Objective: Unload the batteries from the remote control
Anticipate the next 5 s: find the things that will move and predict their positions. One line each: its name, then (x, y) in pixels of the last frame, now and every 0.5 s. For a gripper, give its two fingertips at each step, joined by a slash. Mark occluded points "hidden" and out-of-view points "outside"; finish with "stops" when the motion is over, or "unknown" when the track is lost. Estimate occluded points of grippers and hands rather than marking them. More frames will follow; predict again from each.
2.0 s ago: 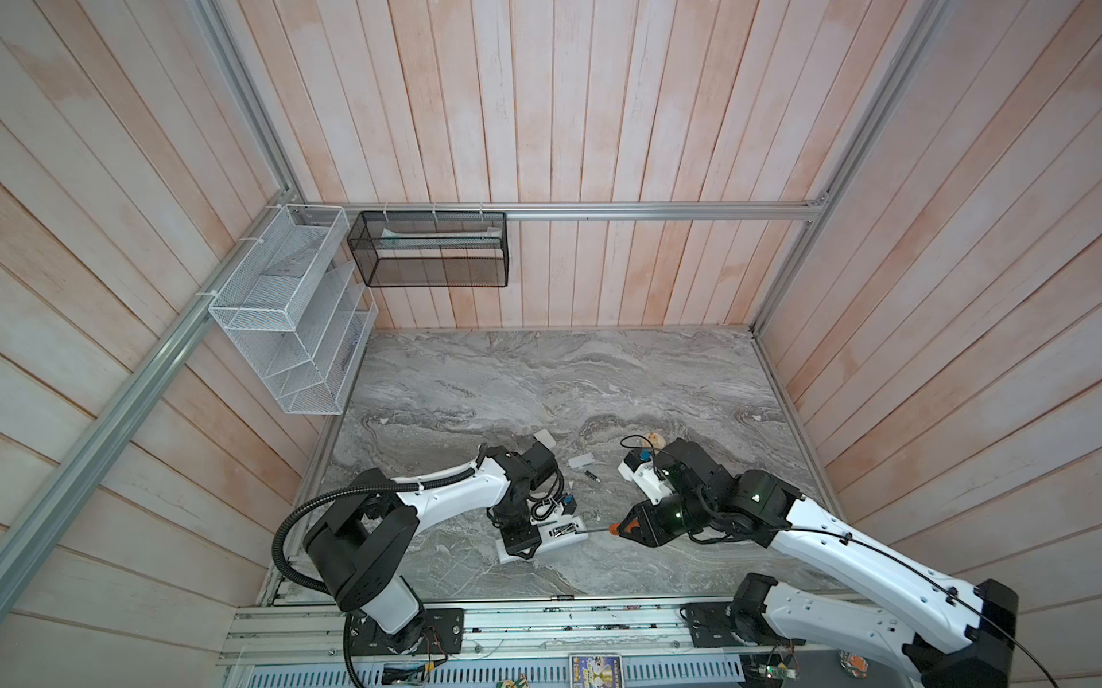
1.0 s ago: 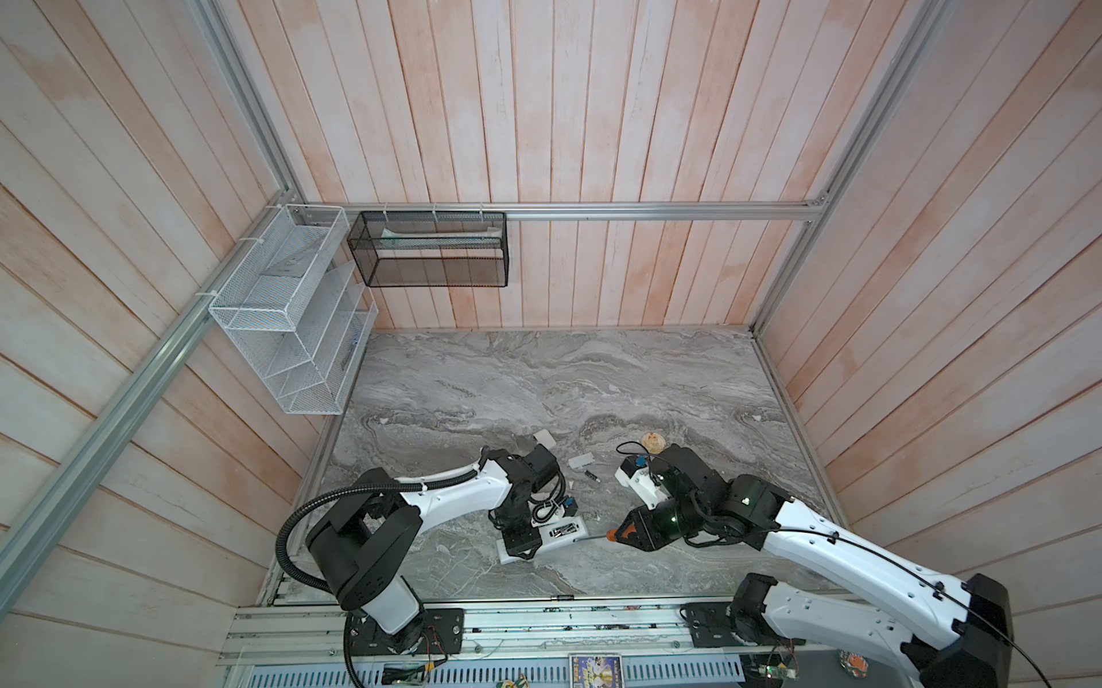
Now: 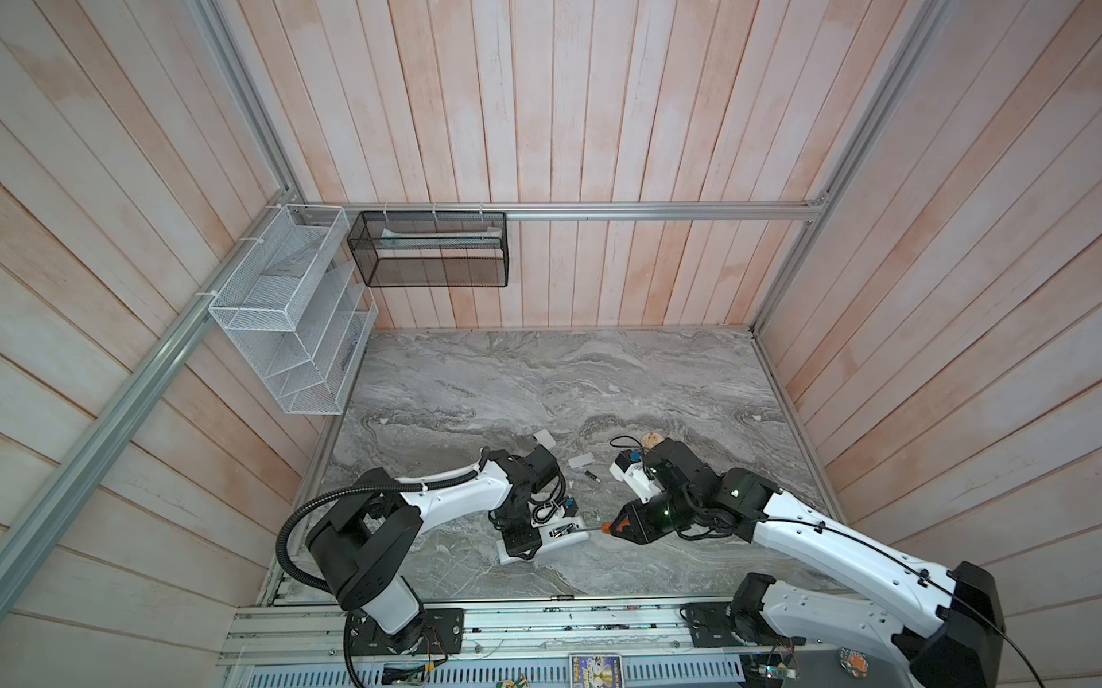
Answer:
white remote control: (542, 538) (544, 540) (544, 541) (544, 542) (543, 543) (543, 543) (547, 544) (558, 546) (572, 543) stops
orange and black screwdriver: (606, 526) (600, 531) (600, 532) (601, 533) (598, 545) (595, 557) (601, 545) (604, 530) stops
robot's left gripper: (523, 537)/(529, 557) (523, 537)/(529, 558) (524, 540)/(530, 560) (524, 540)/(530, 561) (522, 541)/(530, 560) (524, 540)/(531, 557) (528, 541)/(534, 553) (542, 538)/(542, 539) (539, 531)/(539, 532) (533, 521)/(533, 521) (539, 499)/(539, 500)
robot's right gripper: (612, 531)/(619, 527) (604, 535)/(611, 532) (603, 538)/(610, 535) (605, 531)/(613, 528) (593, 559)/(602, 556) (591, 582)/(601, 579) (616, 541)/(625, 538) (605, 541)/(613, 537) (589, 538)/(597, 533) (598, 544)/(605, 539) (605, 538)/(613, 534)

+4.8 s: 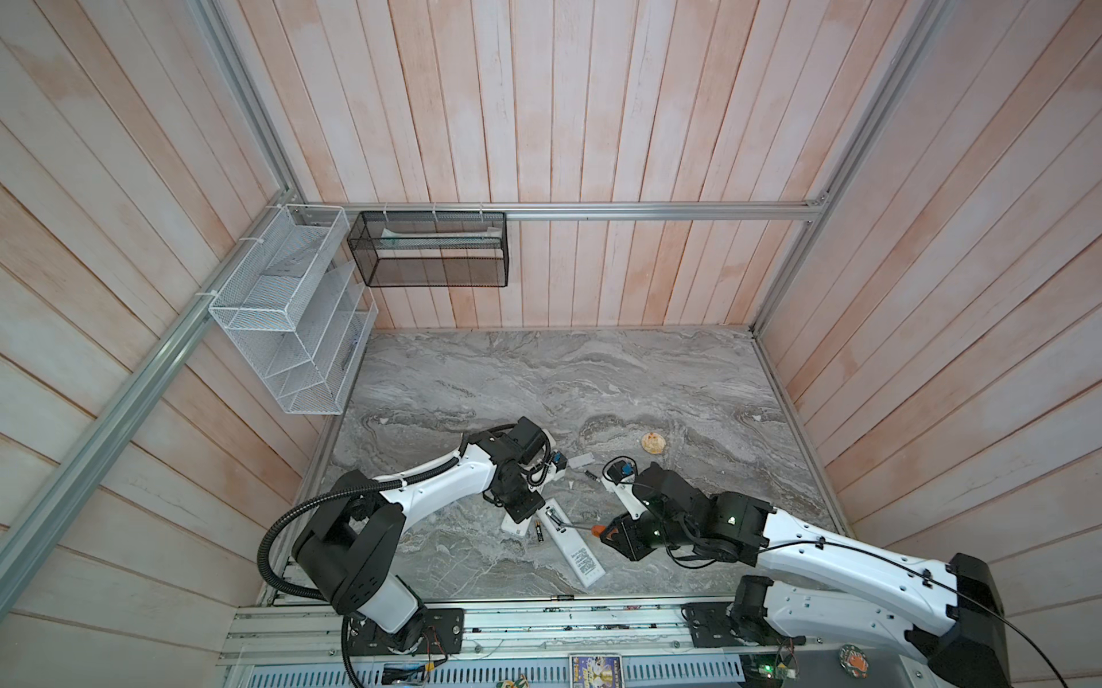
white remote control: (572, 542) (572, 542) (572, 541) (569, 541) (549, 537) (544, 531) (545, 531) (548, 533) (548, 533) (553, 533) (561, 533)
orange and black screwdriver: (598, 530) (600, 531) (611, 526) (618, 538) (606, 557) (606, 535) (609, 521) (607, 514) (604, 514) (610, 500) (623, 477)
robot's left gripper: (530, 511)/(530, 512) (545, 494)/(545, 494) (540, 498)/(547, 502) (549, 522)/(558, 524) (571, 502)/(580, 504) (553, 478)/(570, 484) (528, 539)/(549, 547) (519, 540)/(560, 557) (521, 540)/(551, 555) (528, 544)/(547, 555) (556, 538)/(571, 537)
robot's right gripper: (601, 537)/(609, 533) (607, 543)/(615, 539) (614, 530)/(623, 526) (625, 552)/(633, 549) (612, 565)/(619, 561) (610, 542)/(618, 539) (612, 524)/(620, 520) (610, 521)/(618, 517) (607, 520)/(615, 516) (608, 520)/(616, 516) (624, 479)/(633, 476)

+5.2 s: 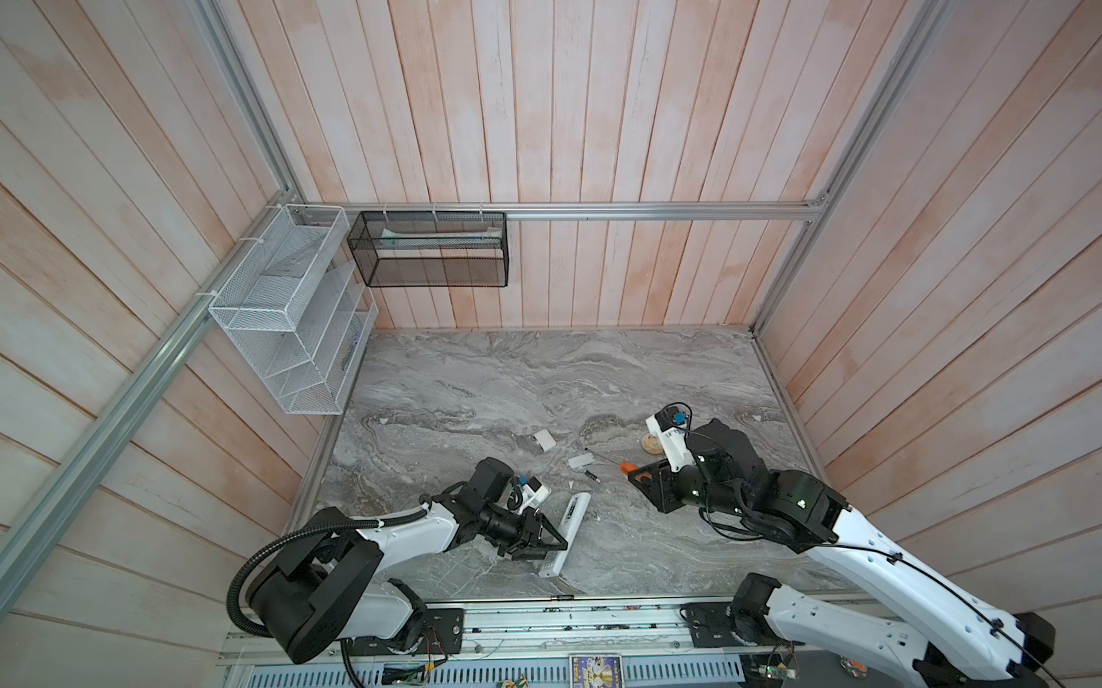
white remote control: (565, 533) (573, 518) (575, 502) (580, 483) (573, 511) stops
orange and black screwdriver: (628, 468) (633, 473) (632, 478) (615, 499) stops
robot's left gripper: (553, 554)/(566, 547) (566, 539)/(572, 526) (571, 524)/(573, 507) (573, 509)/(581, 498) (559, 528)/(576, 530) (539, 500)/(578, 508) (455, 416)/(500, 412) (394, 428)/(439, 415) (401, 434)/(444, 428) (404, 417)/(445, 415) (405, 417)/(446, 415)
robot's right gripper: (629, 475)/(638, 472) (631, 478)/(640, 476) (631, 485)/(639, 482) (623, 486)/(645, 481) (630, 448)/(659, 444) (683, 412)/(717, 419) (702, 393)/(740, 398) (697, 406)/(735, 408) (697, 420)/(735, 420) stops

